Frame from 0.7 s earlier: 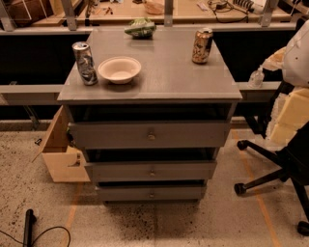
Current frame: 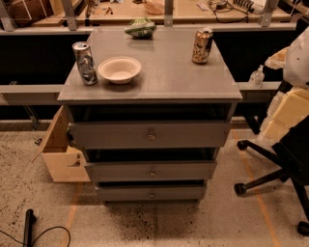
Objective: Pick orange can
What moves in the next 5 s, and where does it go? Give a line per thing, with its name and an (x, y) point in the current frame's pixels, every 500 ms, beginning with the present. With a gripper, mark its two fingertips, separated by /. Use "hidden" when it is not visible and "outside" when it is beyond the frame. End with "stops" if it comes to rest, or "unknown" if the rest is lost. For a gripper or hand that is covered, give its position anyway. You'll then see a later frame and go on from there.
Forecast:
orange can: (202, 46) (202, 46) (202, 46) (202, 46) (202, 46) (202, 46) (202, 46) (202, 46) (202, 46) (202, 45) (199, 41)
robot gripper: (262, 141)/(267, 63) (248, 136)/(273, 83) (235, 110)/(273, 74) (232, 92)/(278, 58) (225, 79)/(273, 50) (215, 70)/(263, 44) (206, 61)/(253, 38) (198, 55)/(242, 34) (190, 55)/(231, 37) (186, 50)/(214, 37) (188, 43)/(205, 35)

